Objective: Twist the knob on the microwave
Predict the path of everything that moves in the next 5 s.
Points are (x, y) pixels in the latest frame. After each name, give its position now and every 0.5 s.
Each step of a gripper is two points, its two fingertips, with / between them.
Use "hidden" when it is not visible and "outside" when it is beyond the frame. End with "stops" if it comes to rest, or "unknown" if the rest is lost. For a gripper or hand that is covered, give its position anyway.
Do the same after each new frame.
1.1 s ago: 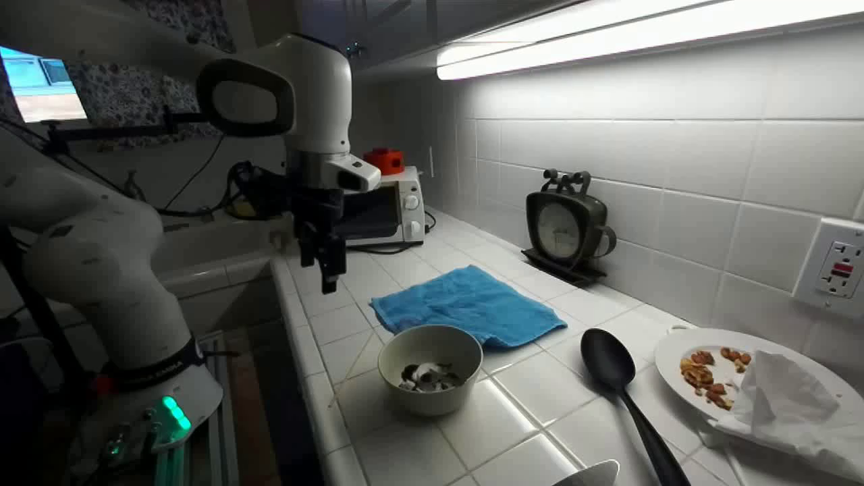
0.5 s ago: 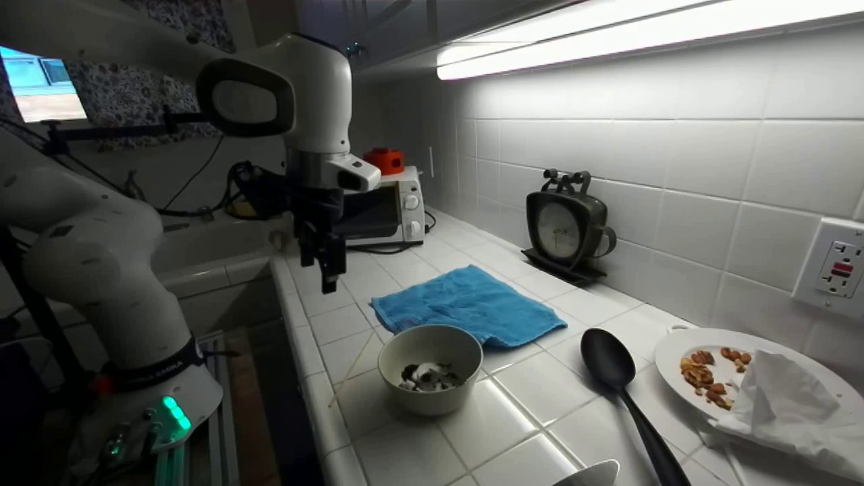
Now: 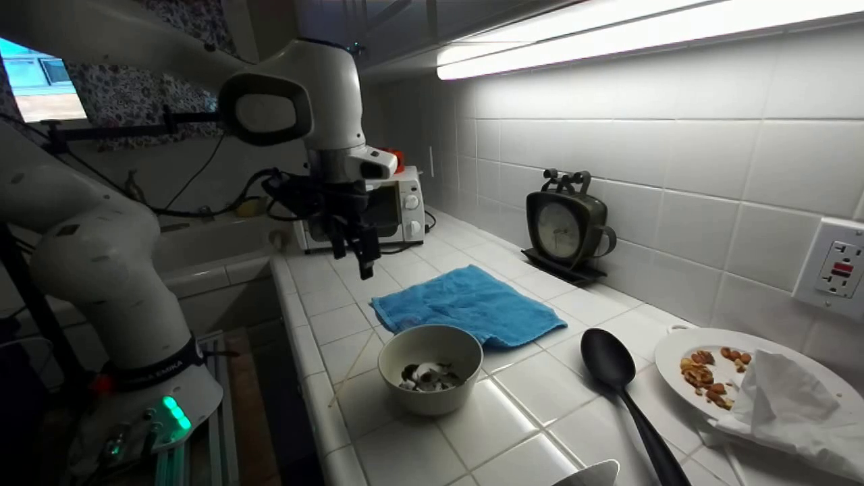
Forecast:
gripper: (366, 278)/(342, 260) (402, 240)/(372, 225) (424, 221)/(392, 206) (424, 222)/(397, 204) (426, 220)/(401, 204) (417, 211)/(407, 204) (415, 207)/(405, 200) (419, 208)/(408, 199) (414, 203)/(411, 201) stops

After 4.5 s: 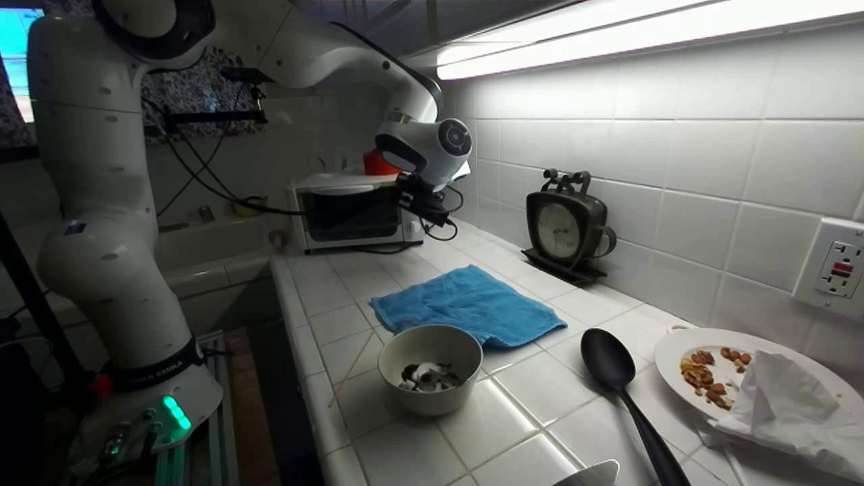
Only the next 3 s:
gripper: (414, 202)/(410, 200) (413, 201)/(409, 200) (413, 209)/(402, 210) (408, 231)/(379, 233) (394, 220)/(361, 217) (383, 177)/(358, 171) (383, 178)/(357, 171)

